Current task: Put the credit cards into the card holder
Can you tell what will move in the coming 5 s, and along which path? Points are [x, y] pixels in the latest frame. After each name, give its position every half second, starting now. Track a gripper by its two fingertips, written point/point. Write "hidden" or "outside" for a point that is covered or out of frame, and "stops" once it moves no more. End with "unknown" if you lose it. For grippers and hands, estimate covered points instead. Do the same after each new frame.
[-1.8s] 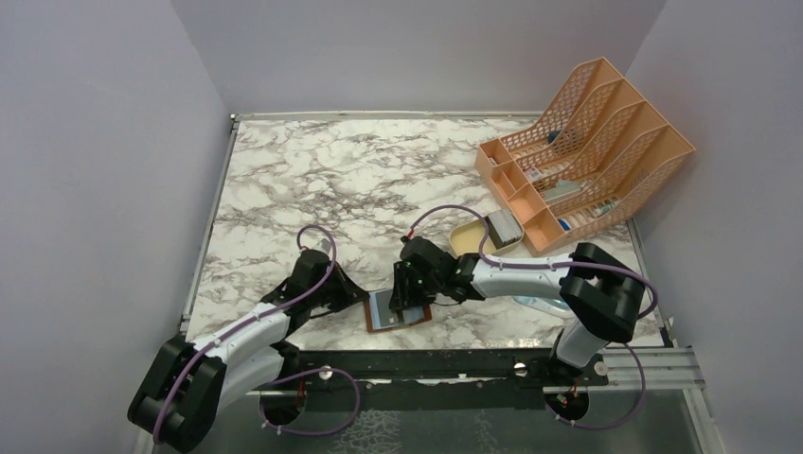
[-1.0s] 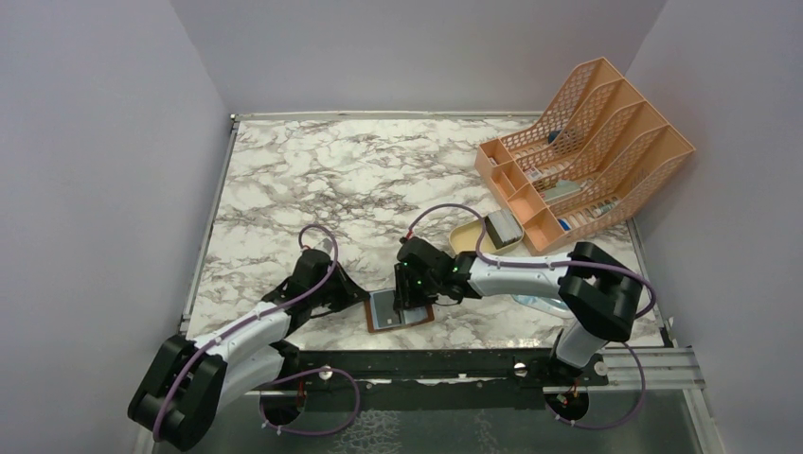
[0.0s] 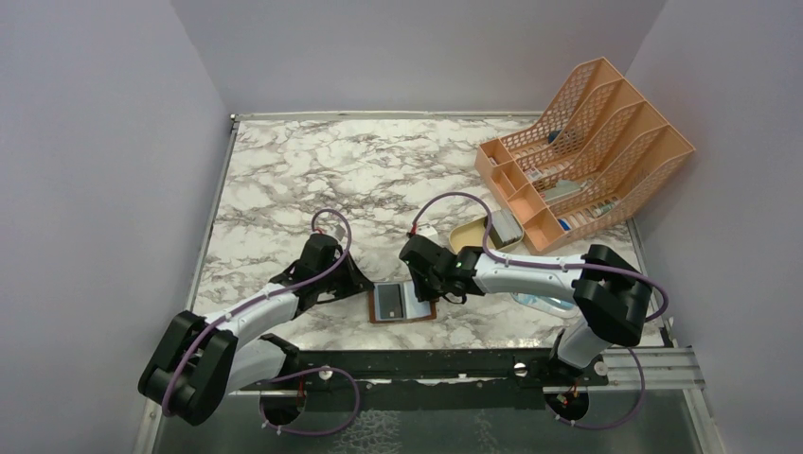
black credit card: [493, 231] [493, 231] hidden [493, 231] [493, 231] [493, 231] [493, 231] [494, 232] [491, 234] [464, 247] [436, 260]
robot's left gripper: [373, 285]/[373, 285] [376, 284]/[376, 284] [377, 280]/[377, 280] [378, 280]/[378, 280] [378, 280]/[378, 280] [378, 280]/[378, 280] [378, 280]/[378, 280] [376, 282]/[380, 281] [371, 280]/[383, 277] [367, 266]/[386, 260] [377, 276]/[394, 269]
robot's right gripper: [417, 293]/[424, 291] [413, 281]/[423, 277] [438, 239]/[453, 234] [489, 224]/[503, 220] [494, 225]/[506, 221] [495, 223]/[504, 220] [495, 222]/[501, 220] [495, 221]/[497, 220] [485, 217]/[486, 217] [454, 231]/[455, 231] [433, 248]/[433, 248]

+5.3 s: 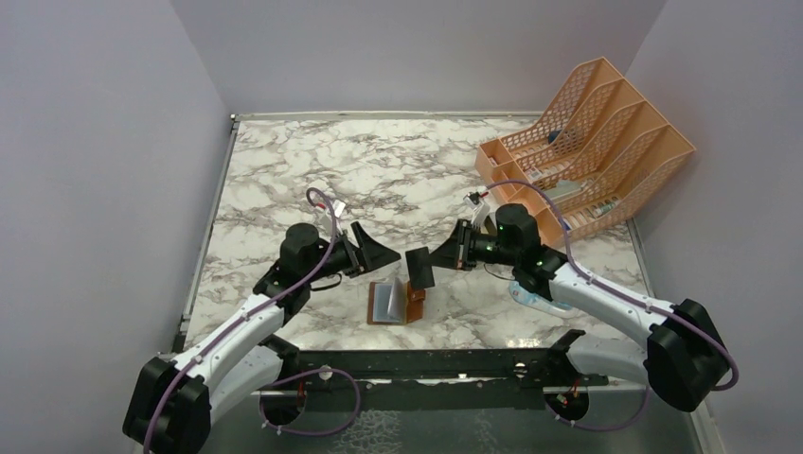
brown card holder: [395, 302] [395, 302] [395, 302] [395, 302] [397, 303] [403, 303] [409, 306] stops
black credit card: [419, 267] [407, 267] [386, 274] [366, 282] [359, 288] [365, 287] [374, 296] [386, 305] [398, 309] [398, 305] [390, 300]
robot's left gripper: [387, 259]/[400, 255] [391, 254]/[397, 251] [389, 256]/[389, 256] [353, 265]/[353, 265] [349, 270]/[349, 270] [360, 267]/[360, 267] [371, 275]/[371, 275] [387, 284]/[387, 284] [399, 288]/[399, 288] [401, 290]/[401, 290] [387, 276]/[387, 276]
robot's right gripper: [425, 260]/[425, 260] [412, 260]/[412, 260] [402, 264]/[409, 267] [364, 280]/[380, 279] [388, 285]/[406, 281] [405, 286]/[418, 282] [412, 288]/[424, 284] [412, 288]/[428, 285] [425, 302]/[444, 310] [430, 307]/[434, 309] [431, 288]/[433, 287]

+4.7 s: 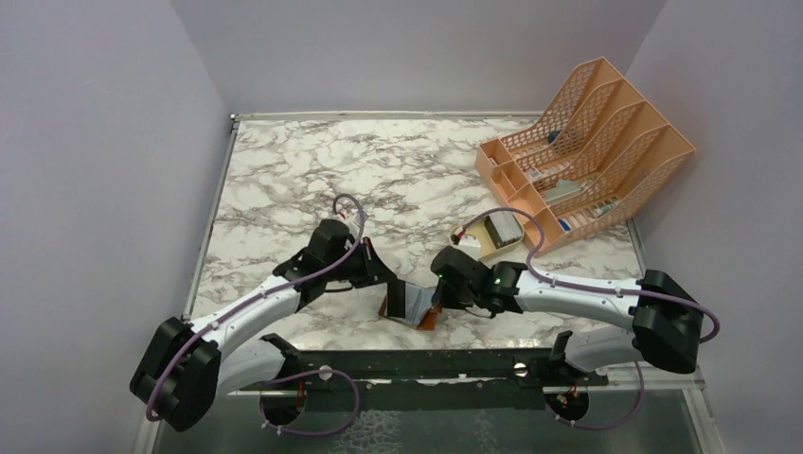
black credit card: [397, 299] [386, 301] [378, 302] [376, 303] [378, 306] [384, 304] [390, 302] [395, 300] [400, 299] [403, 299] hidden
robot's left gripper: [396, 276]/[396, 276] [384, 279]/[384, 279] [380, 281]/[380, 281] [377, 281]/[377, 281] [379, 285]/[379, 285] [384, 286]/[384, 286] [391, 280]/[391, 280] [393, 278]/[393, 278] [399, 281]/[399, 281] [402, 276]/[402, 276] [403, 275]/[403, 275]
robot's right gripper: [434, 298]/[438, 298] [431, 290]/[433, 289] [428, 289]/[430, 289] [428, 290]/[429, 289] [428, 290]/[429, 290] [427, 290]/[429, 290] [427, 291]/[430, 290] [422, 288]/[434, 284] [413, 288]/[428, 281] [400, 312]/[424, 294] [398, 316]/[425, 296]

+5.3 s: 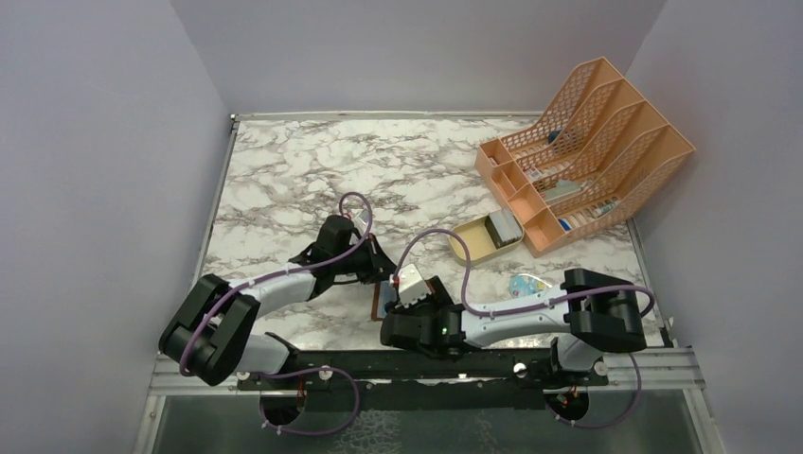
black credit card: hidden hidden [373, 302] [372, 308] [374, 313] [375, 313] [376, 313] [376, 312] [379, 310] [385, 309] [393, 307]
robot's left gripper: [403, 273]/[403, 273] [382, 256]/[382, 256] [373, 279]/[373, 279] [373, 288]/[373, 288] [374, 294]/[374, 294] [376, 292]/[376, 292] [375, 292]/[375, 292] [377, 291]/[377, 291] [379, 290]/[379, 290] [385, 288]/[385, 288] [393, 286]/[393, 286]
robot's right gripper: [407, 310]/[436, 295] [425, 309]/[447, 299] stops

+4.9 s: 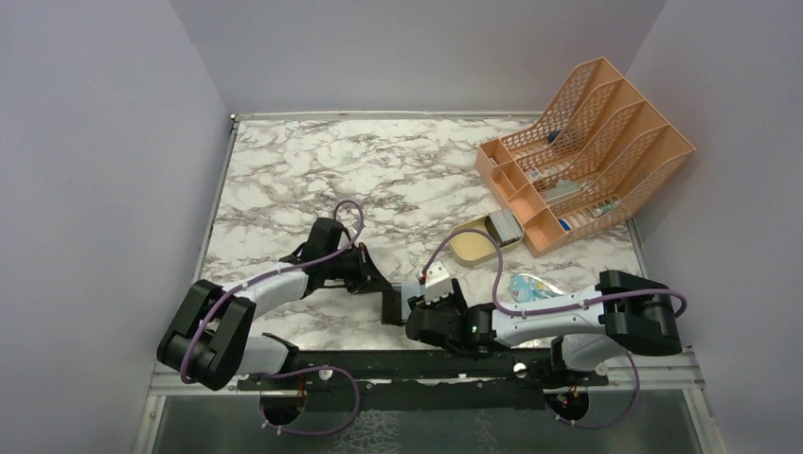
black credit card: [391, 307] [405, 306] [414, 310] [414, 307] stops
robot's left gripper: [392, 286]/[392, 286] [407, 286]/[407, 286] [416, 288]/[416, 288] [416, 288]/[416, 288] [410, 282]/[410, 282] [415, 280]/[415, 280] stops
robot's right gripper: [421, 311]/[445, 301] [415, 304]/[444, 295] [422, 290]/[449, 285] [434, 294]/[448, 291] [440, 299]/[453, 296] stops

